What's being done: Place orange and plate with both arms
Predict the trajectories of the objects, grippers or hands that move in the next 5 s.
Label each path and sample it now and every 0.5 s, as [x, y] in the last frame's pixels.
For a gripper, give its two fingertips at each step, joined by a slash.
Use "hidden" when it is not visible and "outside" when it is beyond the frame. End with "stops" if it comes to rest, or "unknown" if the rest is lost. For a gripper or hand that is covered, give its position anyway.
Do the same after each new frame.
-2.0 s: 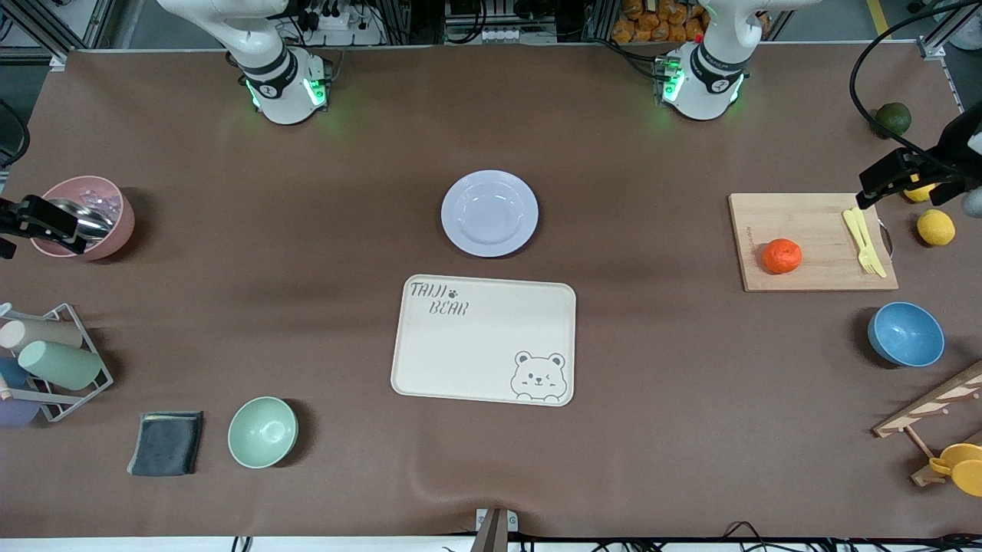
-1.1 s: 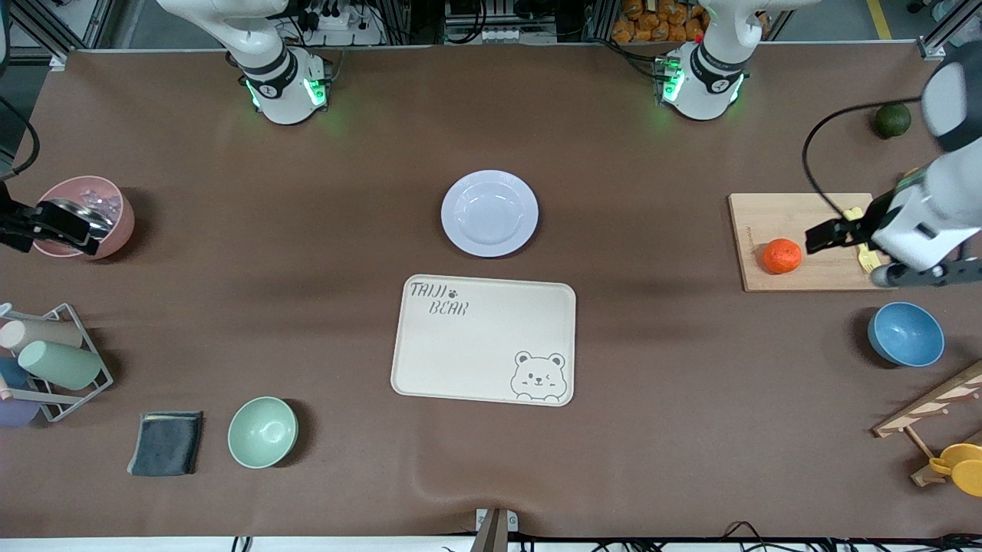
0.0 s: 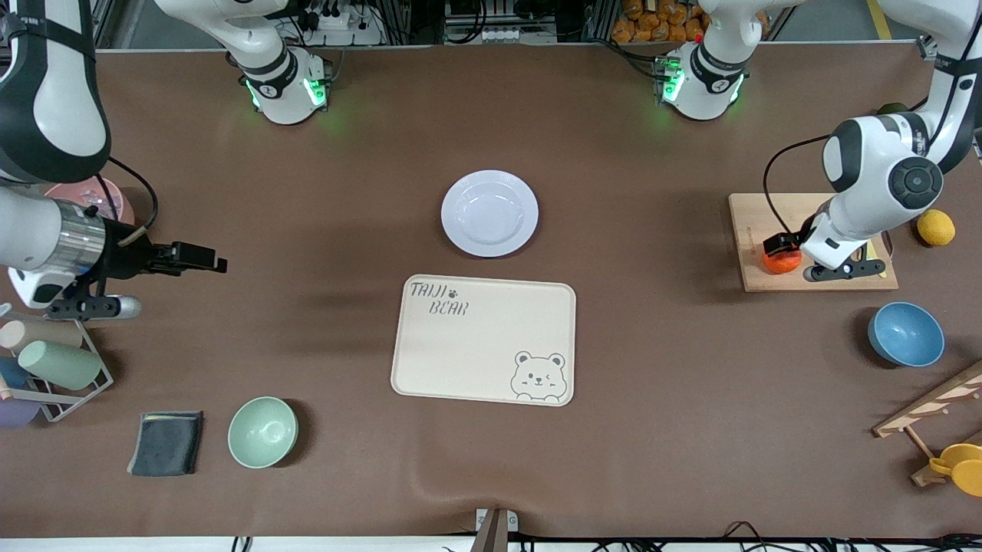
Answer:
orange: [783, 256] [778, 258] [772, 258] [731, 267] [659, 252] [573, 226] [498, 205] stops
robot's left gripper: [771, 253]/[813, 248] [761, 261]/[801, 256] [761, 262]/[791, 258] [739, 271]/[769, 268] [619, 260]/[647, 250] [519, 237]/[543, 222] [486, 224]/[508, 207] [480, 241]/[510, 218] [540, 303]/[570, 274] [640, 337]/[679, 312] [677, 342]/[723, 320]
robot's right gripper: [182, 270]/[224, 266] [218, 269]/[253, 268] [248, 271]/[276, 272] [263, 275]/[288, 278] [265, 276]/[288, 279] [283, 276]/[300, 275] [286, 268]/[300, 265] [312, 274]/[325, 269] [342, 272]/[354, 265] [378, 269]/[389, 259] [405, 261]/[416, 252]

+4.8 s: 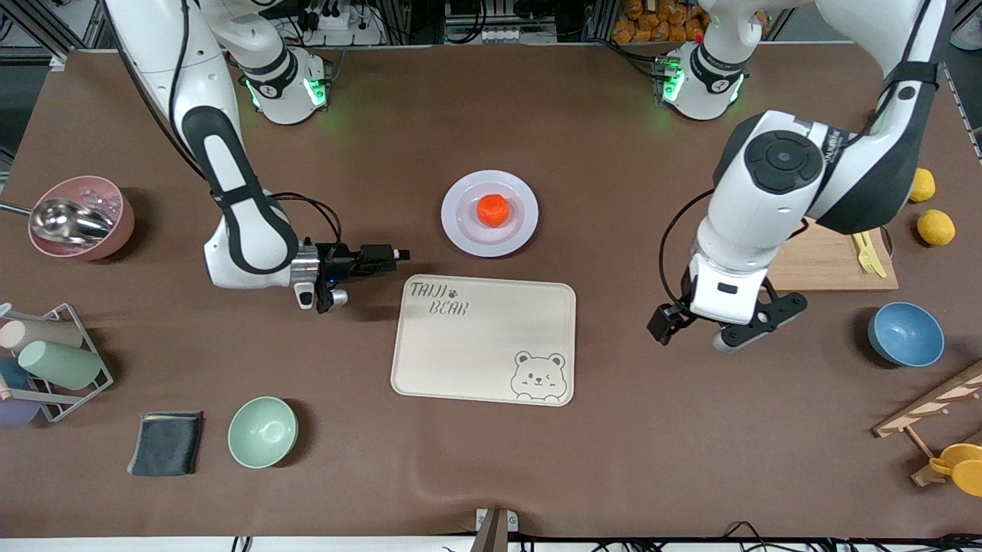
orange: [493, 210] [493, 210] [493, 210] [493, 210] [493, 210] [495, 209] [506, 221] [518, 227] [530, 231] [512, 277] [501, 319]
white round plate: [489, 213] [489, 213] [489, 213] [489, 213] [489, 213] [492, 212] [496, 212] [507, 213] [518, 216] [506, 258] [496, 300]
robot's left gripper: [663, 339]/[708, 316] [712, 350]/[760, 329] [743, 339]/[795, 318] [798, 310]/[852, 297] [864, 247]/[931, 238] [837, 232]/[903, 225] [842, 226]/[908, 219] [842, 226]/[908, 219] [850, 225]/[916, 217] [869, 221]/[937, 213] [867, 221]/[934, 214]
robot's right gripper: [397, 264]/[410, 255] [413, 254]/[425, 245] [429, 246]/[440, 239] [438, 243]/[449, 236] [446, 239]/[457, 233] [458, 235]/[465, 232] [463, 233]/[464, 233] [471, 239]/[472, 238] [482, 235]/[483, 235] [455, 271]/[455, 271] [456, 318]/[456, 318]

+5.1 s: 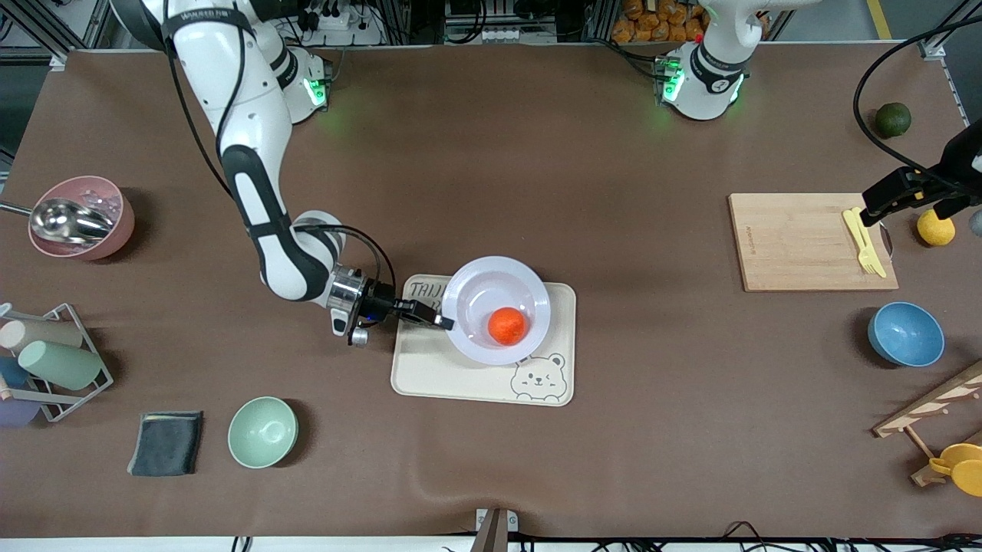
orange: [506, 325] [510, 327] [502, 346] [503, 333] [503, 322] stops
white round plate: [496, 310] [490, 327] stops
robot's right gripper: [453, 326]/[454, 326] [447, 341]/[447, 341] [448, 343]/[448, 343] [449, 346]/[450, 345] [449, 348]/[451, 345] [447, 346]/[450, 343] [440, 346]/[449, 339] [432, 343]/[442, 339] [418, 339]/[432, 339] [332, 335]/[351, 335] [239, 337]/[270, 335]

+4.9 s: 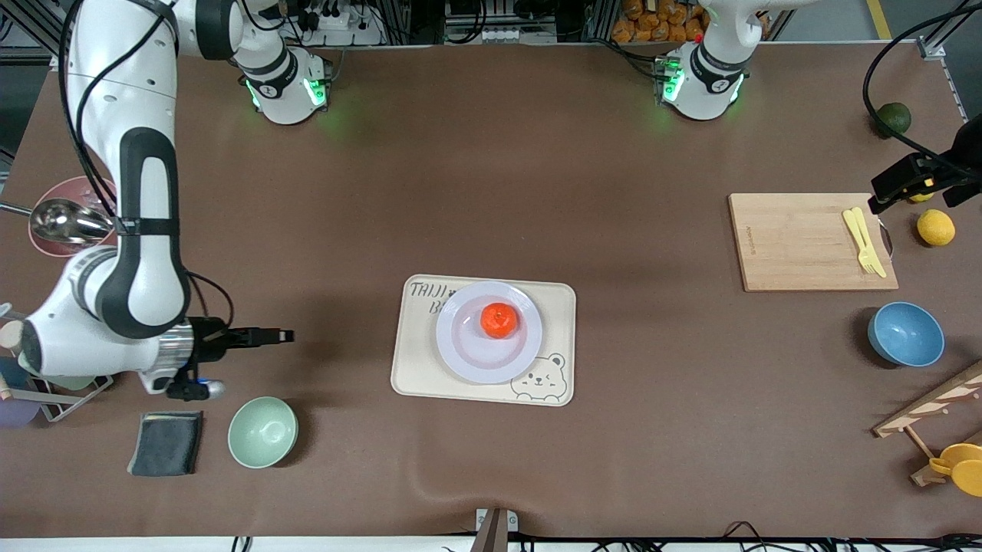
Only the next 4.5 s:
robot's right gripper: [264, 338]/[293, 336] [168, 334]/[206, 330] [142, 328]/[181, 324] [42, 293]/[95, 284] outside/[45, 237] [30, 241]/[89, 234] [37, 234]/[96, 226] [34, 234]/[94, 228] stops

